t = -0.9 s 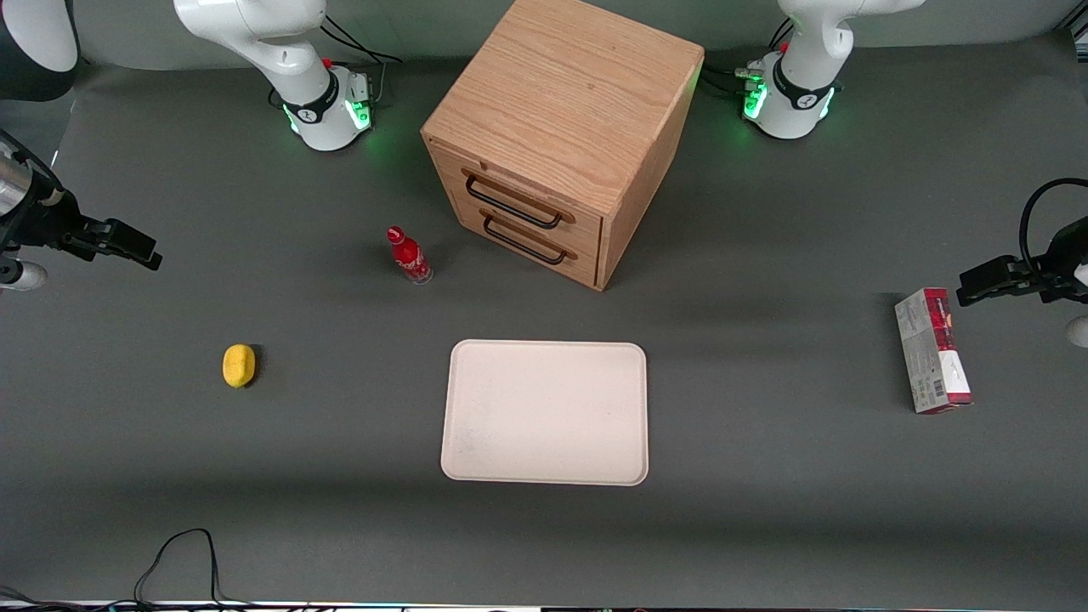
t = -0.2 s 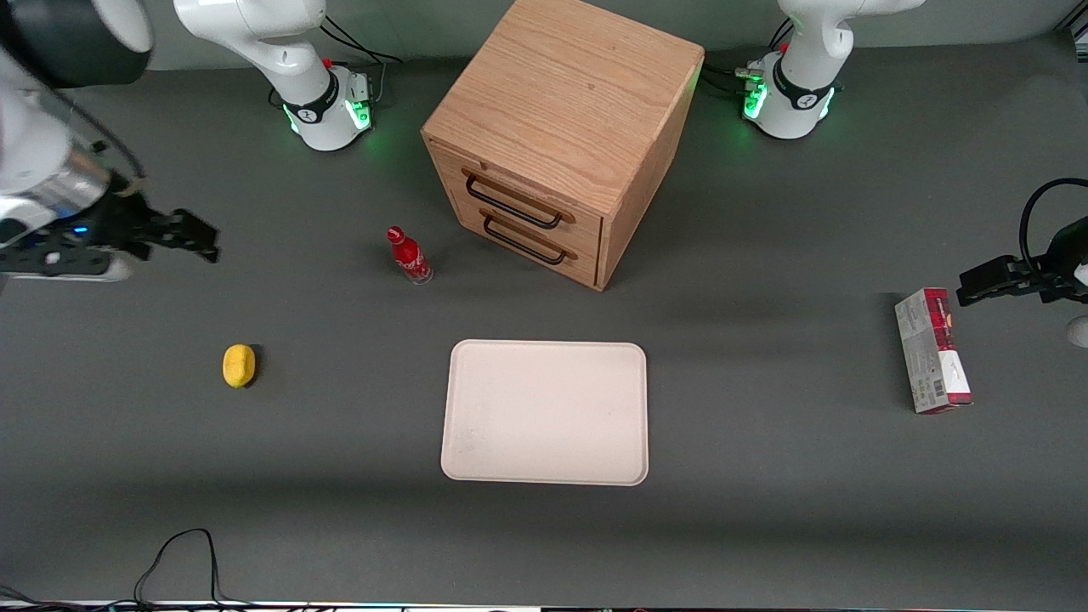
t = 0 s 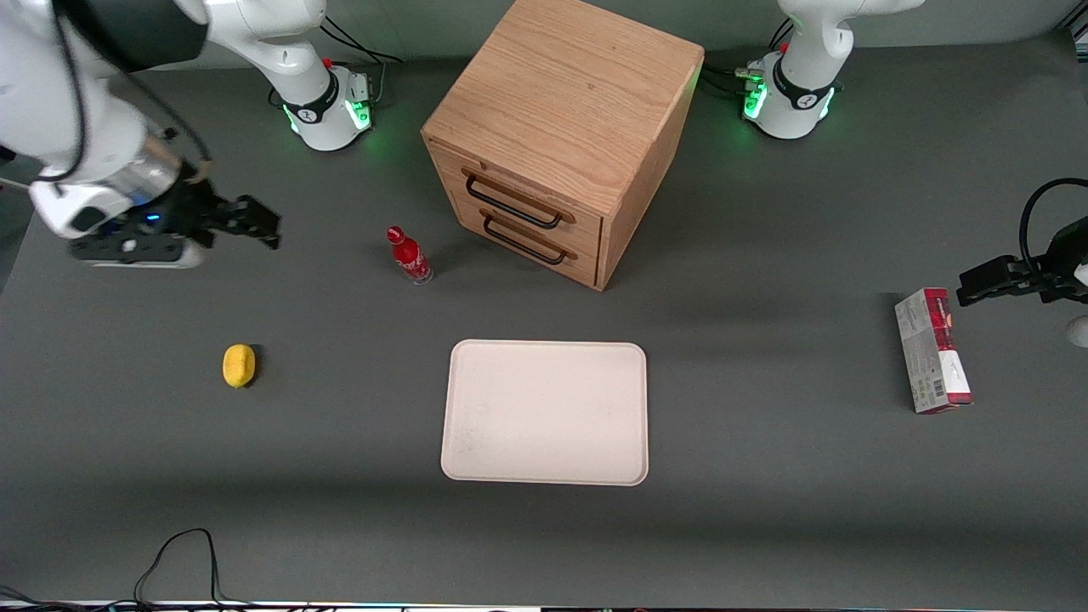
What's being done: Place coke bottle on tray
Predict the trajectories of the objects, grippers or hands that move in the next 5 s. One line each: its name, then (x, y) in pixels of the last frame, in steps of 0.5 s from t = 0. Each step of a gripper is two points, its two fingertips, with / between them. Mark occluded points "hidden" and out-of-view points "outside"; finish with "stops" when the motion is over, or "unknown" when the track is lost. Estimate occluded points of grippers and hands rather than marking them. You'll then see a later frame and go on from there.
red coke bottle: (408, 255) (408, 255) (408, 255) (408, 255) (408, 255) (399, 266) (366, 291) (373, 336) (426, 394) (461, 436) (459, 445)
gripper: (216, 242)/(276, 243) (302, 240)/(358, 240) (363, 249)/(411, 248) (371, 244)/(417, 242) (386, 245)/(411, 244) (388, 253)/(403, 253) (337, 272)/(356, 274) (318, 327)/(339, 329) (408, 391)/(427, 392) (440, 430)/(458, 430) (438, 435)/(456, 436)

